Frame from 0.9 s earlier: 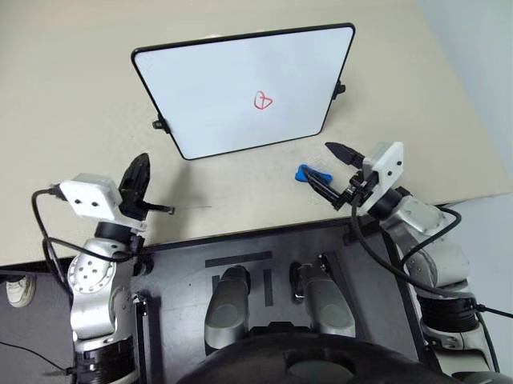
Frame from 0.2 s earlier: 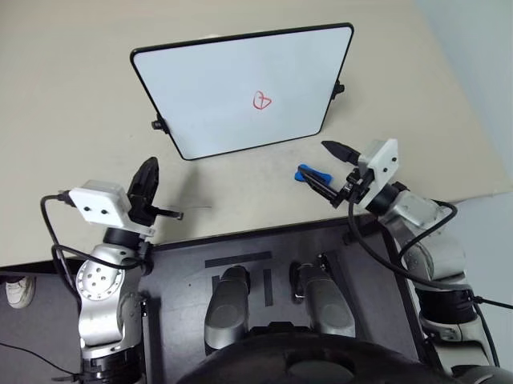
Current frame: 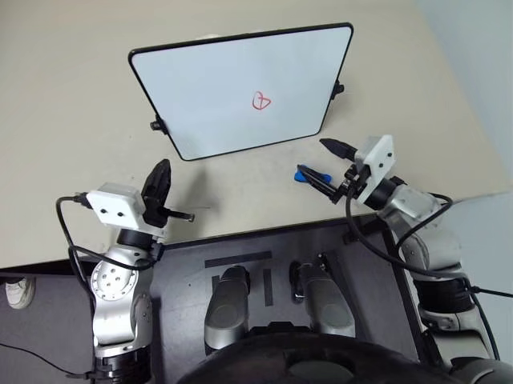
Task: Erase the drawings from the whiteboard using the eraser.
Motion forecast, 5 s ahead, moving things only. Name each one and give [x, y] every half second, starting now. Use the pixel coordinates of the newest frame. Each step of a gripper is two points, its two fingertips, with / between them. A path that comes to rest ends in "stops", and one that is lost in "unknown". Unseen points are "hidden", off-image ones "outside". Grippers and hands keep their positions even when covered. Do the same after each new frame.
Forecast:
blue bone-shaped eraser: [313, 176] [313, 178] [315, 174] [314, 174] [308, 165] [279, 128] [265, 108] [262, 103] [260, 111] [260, 96] [276, 113]
left gripper: [164, 159]/[168, 159] [176, 161]/[180, 162] [184, 159]/[188, 160] [187, 157]/[191, 158] [189, 155]/[193, 156] [190, 153]/[194, 154] [192, 150]/[196, 151] [194, 146]/[198, 147] stops
right gripper: [297, 166]/[320, 140] [297, 198]/[313, 169] [300, 196]/[317, 171] [305, 186]/[314, 174] [302, 171]/[306, 167] [275, 136]/[278, 131] [262, 117]/[264, 111] [259, 112]/[261, 107] [258, 120]/[260, 114] [258, 105]/[260, 99] [272, 123]/[275, 114]

